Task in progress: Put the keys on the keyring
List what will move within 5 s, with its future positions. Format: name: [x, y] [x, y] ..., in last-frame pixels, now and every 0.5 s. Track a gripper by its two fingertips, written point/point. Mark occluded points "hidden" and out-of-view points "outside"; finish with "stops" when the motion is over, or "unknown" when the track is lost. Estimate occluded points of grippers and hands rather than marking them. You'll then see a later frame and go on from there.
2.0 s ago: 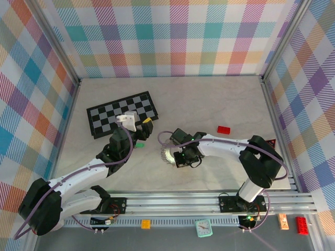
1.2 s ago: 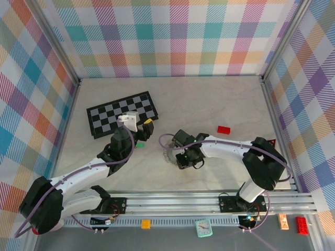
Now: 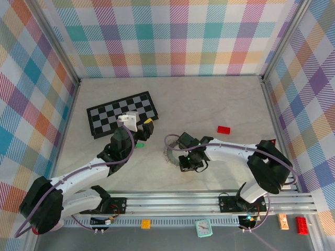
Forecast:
robot's right gripper: [183, 169]/[186, 169] [182, 168]/[186, 167] [184, 162]/[188, 162] [182, 160]/[185, 159] [183, 162]/[185, 162] [183, 162]/[184, 162] [181, 161]/[183, 160] [183, 163]/[185, 162] [184, 163]/[187, 163] [182, 169]/[185, 169] [182, 168]/[186, 168]

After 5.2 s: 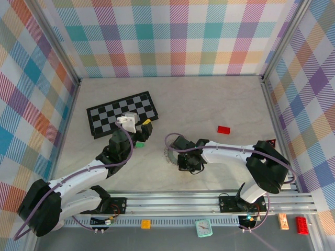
metal disc with keyrings: [177, 153] [177, 153] [177, 152] [177, 152] [177, 152] [177, 152] [177, 151] [177, 150] [177, 148] [180, 148] [181, 145]
robot's left gripper: [135, 118]/[148, 120] [135, 118]/[148, 120] [135, 118]/[148, 120] [135, 118]/[148, 120] [135, 118]/[148, 120] [135, 118]/[148, 120] [135, 118]/[148, 120] [142, 117]/[154, 122] [167, 143]/[171, 149] [176, 147]/[178, 152] [176, 145]/[178, 148]
robot's right gripper: [182, 168]/[186, 168] [184, 171]/[188, 171] [184, 168]/[187, 168] [183, 165]/[186, 165] [184, 164]/[186, 164] [184, 165]/[186, 164] [185, 164]/[186, 164] [179, 153]/[179, 153] [181, 150]/[181, 150] [179, 148]/[180, 148] [177, 146]/[178, 146]

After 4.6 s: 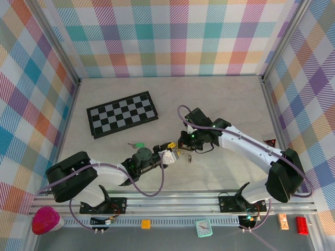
metal disc with keyrings: [181, 148] [181, 145] [178, 140] [180, 143] [183, 145] [181, 145] [180, 146] [182, 146] [181, 145] [175, 148] [172, 150]
key with black tag: [190, 157] [191, 153] hidden hidden hidden hidden hidden [189, 149] [189, 149] [186, 157] hidden
robot's left gripper: [176, 145]/[179, 151] [176, 144]/[178, 147] [177, 145]/[177, 145] [176, 146]/[176, 146] [176, 149]/[176, 149] [178, 150]/[178, 150] [177, 150]/[177, 150] [176, 149]/[176, 149] [176, 149]/[176, 149] [165, 135]/[168, 140] [160, 125]/[163, 129]
robot's right gripper: [179, 148]/[179, 148] [177, 145]/[177, 145] [176, 143]/[176, 143] [175, 141]/[182, 143] [183, 141]/[188, 142] [175, 147]/[180, 147] [175, 147]/[178, 147] [178, 145]/[180, 145] [176, 146]/[178, 146] [175, 142]/[176, 142] [174, 138]/[174, 138]

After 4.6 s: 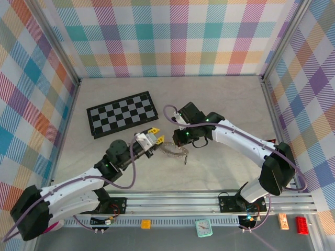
metal disc with keyrings: [174, 149] [172, 151] [171, 152] [169, 153] [169, 154] [170, 156] [171, 157] [172, 154] [173, 157] [172, 155] [170, 156]
robot's left gripper: [160, 130]/[164, 135] [163, 128]/[166, 132] [168, 137]/[169, 141] [169, 142]/[170, 146] [170, 143]/[171, 147] [171, 146]/[171, 149] [172, 147]/[172, 150] [171, 147]/[171, 147] [170, 148]/[170, 148] stops
robot's right gripper: [175, 142]/[175, 141] [174, 139]/[174, 139] [173, 143]/[173, 143] [173, 144]/[173, 143] [172, 146]/[172, 146] [171, 147]/[171, 146] [170, 147]/[170, 147] [174, 145]/[177, 135] [179, 152]/[179, 149] [176, 156]/[176, 156] [175, 153]/[175, 151]

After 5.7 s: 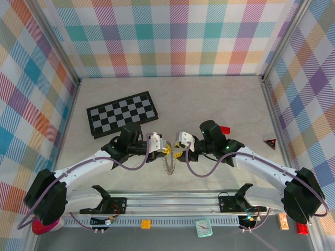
robot's left gripper: [171, 151]/[171, 151] [171, 152]/[171, 152] [171, 152]/[171, 152] [172, 153]/[172, 153] [170, 147]/[171, 156] [162, 146]/[164, 154] [167, 151]/[168, 156] [169, 156]/[169, 156] [171, 152]/[171, 152] stops
robot's right gripper: [174, 156]/[175, 147] [177, 157]/[178, 150] [174, 155]/[175, 152] [173, 153]/[174, 149] [173, 153]/[173, 153] [173, 153]/[173, 153] [171, 156]/[171, 156] [171, 156]/[171, 155] [173, 151]/[176, 144] [180, 159]/[184, 153] [177, 164]/[178, 157]

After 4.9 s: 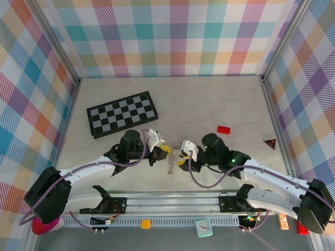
key with black tag: [176, 147] [176, 147] [175, 146] [174, 145] [174, 145] [175, 145] [175, 146] [172, 153] [170, 176] [172, 177] [163, 175]
robot's left gripper: [171, 151]/[171, 151] [172, 150]/[172, 150] [172, 150]/[172, 150] [172, 150]/[172, 150] [172, 150]/[172, 150] [172, 150]/[172, 150] [172, 149]/[172, 149] [170, 143]/[173, 150] [164, 133]/[168, 140] [170, 145]/[171, 150] [171, 149]/[171, 154]
robot's right gripper: [177, 164]/[179, 157] [178, 167]/[179, 160] [177, 166]/[182, 159] [172, 165]/[177, 163] [172, 164]/[175, 163] [172, 164]/[174, 164] [173, 164]/[173, 164] [176, 161]/[176, 161] [178, 151]/[178, 150] [178, 154]/[178, 154] [176, 153]/[176, 153]

